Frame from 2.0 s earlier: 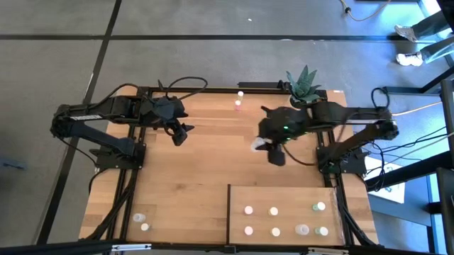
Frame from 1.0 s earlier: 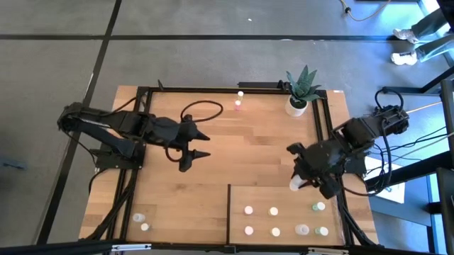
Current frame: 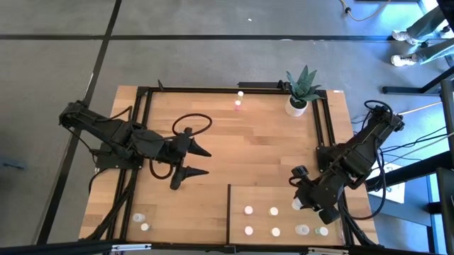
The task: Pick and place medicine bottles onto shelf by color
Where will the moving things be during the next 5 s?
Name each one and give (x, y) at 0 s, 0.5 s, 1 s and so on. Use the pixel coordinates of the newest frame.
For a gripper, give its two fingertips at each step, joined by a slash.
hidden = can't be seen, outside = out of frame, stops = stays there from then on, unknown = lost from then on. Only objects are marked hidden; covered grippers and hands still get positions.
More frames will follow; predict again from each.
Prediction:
robot's left gripper: (211, 157)/(209, 173) (211, 162)/(207, 178) (210, 163)/(206, 179) (210, 164)/(206, 180) (210, 164)/(206, 180) (210, 164)/(206, 180) (210, 164)/(206, 180) (210, 164)/(206, 180) (207, 165)/(204, 180) (189, 166)/(192, 177) (173, 192)/(172, 206)
robot's right gripper: (301, 207)/(295, 199) (299, 209)/(294, 200) (297, 211)/(292, 202) (300, 213)/(294, 205) (298, 212)/(293, 203) (298, 213)/(292, 202) (301, 215)/(294, 205) (302, 215)/(295, 204) (297, 203)/(292, 192) (292, 188)/(289, 176) (287, 176)/(284, 164)

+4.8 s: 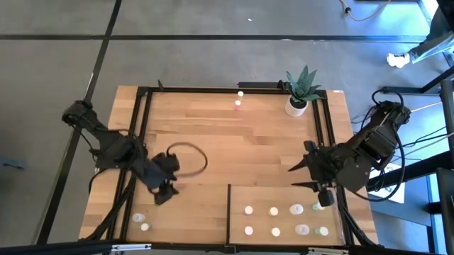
robot's left gripper: (177, 181)/(179, 193) (166, 204)/(166, 218) (149, 219)/(149, 234) (145, 222)/(144, 237) (147, 221)/(146, 236) (145, 222)/(144, 236) (146, 220)/(145, 234) (151, 221)/(150, 235) (148, 221)/(147, 236) stops
robot's right gripper: (291, 183)/(288, 171) (280, 171)/(278, 159) (277, 167)/(275, 155) stops

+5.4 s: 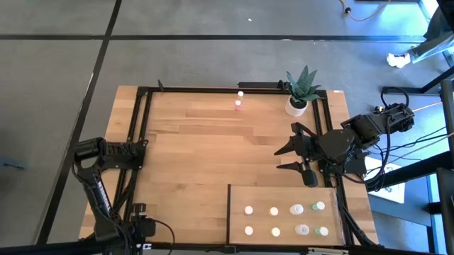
robot's left gripper: (148, 225)/(147, 231) (150, 224)/(150, 229) (160, 218)/(161, 224) (174, 204)/(175, 209) (194, 174)/(196, 179) (212, 150)/(213, 155) stops

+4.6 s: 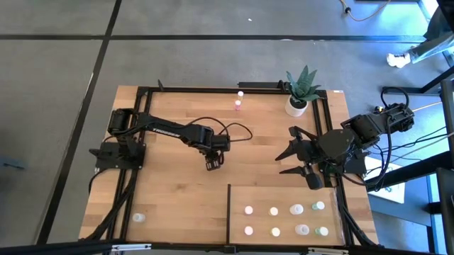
robot's left gripper: (213, 149)/(215, 155) (213, 149)/(214, 156) (215, 146)/(217, 153) (216, 141)/(218, 148) (210, 143)/(213, 150) (204, 148)/(207, 156) (200, 158)/(202, 166) (191, 149)/(194, 157) (190, 142)/(194, 150) (191, 136)/(195, 145) (192, 135)/(196, 143)
robot's right gripper: (280, 172)/(276, 160) (279, 172)/(276, 160) (279, 172)/(276, 160) (279, 172)/(276, 161) (269, 172)/(266, 160) (255, 160)/(253, 151) (233, 166)/(231, 151) (219, 163)/(218, 149) (212, 157)/(211, 145) stops

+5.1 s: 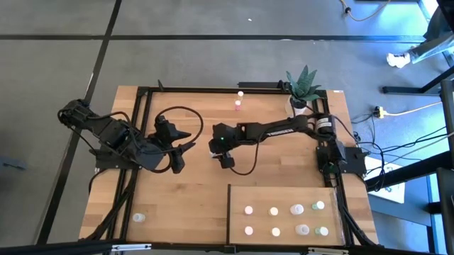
green bottle with white cap: (212, 153) (212, 153) (212, 153) (214, 151) (217, 148) (229, 149) (254, 156) (278, 163) (304, 165) (314, 173) (317, 179)
robot's left gripper: (192, 135)/(196, 143) (192, 135)/(195, 143) (191, 135)/(195, 143) (191, 135)/(195, 143) (191, 135)/(195, 143) (191, 136)/(195, 144) (192, 138)/(196, 146) (196, 146)/(199, 155) (204, 152)/(207, 161) (210, 153)/(213, 162) (213, 147)/(216, 155)
robot's right gripper: (213, 157)/(211, 146) (213, 158)/(210, 147) (212, 156)/(211, 149) (212, 155)/(211, 149) (211, 153)/(211, 147) (224, 143)/(224, 137) (250, 150)/(249, 143) (275, 166)/(272, 158) (302, 170)/(297, 163) (315, 176)/(310, 169) (318, 183)/(312, 177)

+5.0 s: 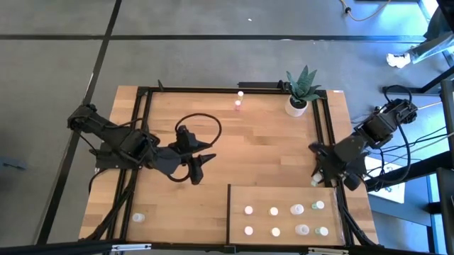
green bottle with white cap: (317, 179) (317, 185) (316, 187) (317, 190) stops
robot's right gripper: (318, 183)/(312, 177) (318, 189)/(312, 183) (317, 190)/(311, 185) (317, 197)/(312, 192) (318, 197)/(312, 192) (319, 197)/(312, 191) (319, 198)/(312, 191) (323, 201)/(314, 194) (320, 199)/(312, 192) (321, 199)/(313, 192) (321, 196)/(314, 188)

